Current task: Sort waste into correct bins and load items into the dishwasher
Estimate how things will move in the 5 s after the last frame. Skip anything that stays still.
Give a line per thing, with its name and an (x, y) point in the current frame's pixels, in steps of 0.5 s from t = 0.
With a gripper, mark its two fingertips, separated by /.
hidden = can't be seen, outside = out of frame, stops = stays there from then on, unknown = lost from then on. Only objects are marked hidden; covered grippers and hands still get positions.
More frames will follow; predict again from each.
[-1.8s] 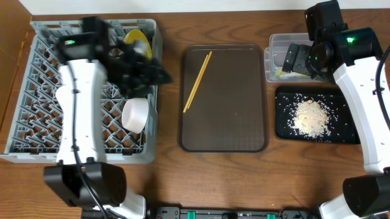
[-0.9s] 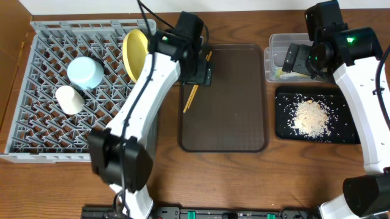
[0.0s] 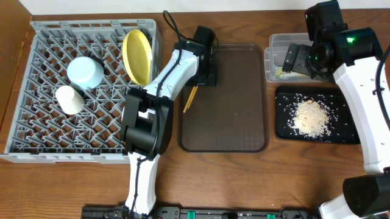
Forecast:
wooden chopstick: (200, 80) (198, 80) (196, 79) (196, 79) (196, 79) (197, 79) (198, 79) (196, 80) (194, 79) (193, 79) (172, 70)
wooden chopstick: (196, 83) (193, 82) (187, 82) stops
robot's left gripper: (198, 81)/(212, 82) (198, 82)/(212, 83) (198, 85)/(212, 85) (191, 67)/(206, 67) (192, 79)/(205, 79) (195, 81)/(201, 81) (195, 81)/(200, 81) (190, 84)/(195, 84) (192, 89)/(193, 89) (194, 93)/(195, 93) (172, 77)/(174, 77)

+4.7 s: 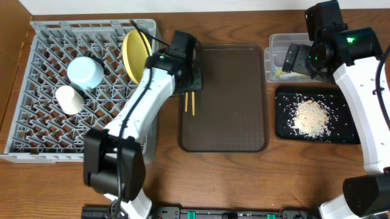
wooden chopstick: (193, 78) (161, 65) (146, 56) (146, 56) (145, 58) hidden hidden hidden hidden hidden hidden
robot's left gripper: (191, 83)/(193, 83) (154, 71)/(155, 70) (144, 60)/(146, 60) (144, 62)/(145, 62) (140, 66)/(146, 66) (138, 64)/(148, 64) (148, 58)/(171, 58) (171, 73)/(192, 74) (176, 85)/(193, 84) (178, 85)/(192, 84) (186, 87)/(199, 87)

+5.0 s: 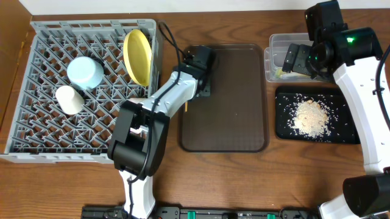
wooden chopstick: (187, 82) (187, 82) (190, 82) (193, 81) (187, 71) (163, 53) (144, 43) hidden hidden hidden hidden
robot's left gripper: (186, 87)/(199, 87) (183, 86)/(197, 85) (189, 85)/(197, 85) (192, 88)/(193, 88) (186, 73)/(187, 73) (154, 56)/(156, 56) (140, 53)/(142, 53) (141, 59)/(143, 59) (139, 62)/(147, 63) (129, 58)/(148, 56) (140, 109)/(155, 108)

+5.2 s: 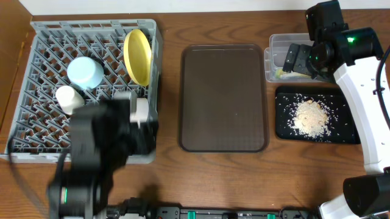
robot's left gripper: (137, 125)/(157, 125) (132, 162)/(162, 164) (135, 166)/(166, 169) (139, 141)/(168, 145) (134, 123)/(163, 125) (131, 123)/(161, 124) stops
robot's right gripper: (292, 64)/(327, 74) (292, 64)/(327, 74) (292, 64)/(327, 74) (292, 64)/(327, 74) (292, 64)/(327, 74) (292, 64)/(327, 74) (292, 64)/(327, 74) (292, 64)/(327, 74) (292, 64)/(327, 74) (283, 64)/(320, 70) (289, 102)/(323, 108)

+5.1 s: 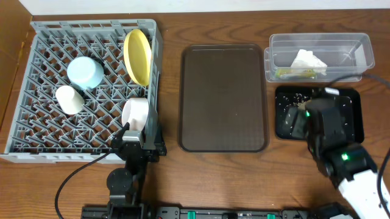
robot's right gripper: (290, 110)/(324, 116) (288, 127)/(319, 132) (283, 132)/(313, 130) (291, 129)/(323, 128) (305, 124)/(339, 126) (308, 124)/(344, 126) stops

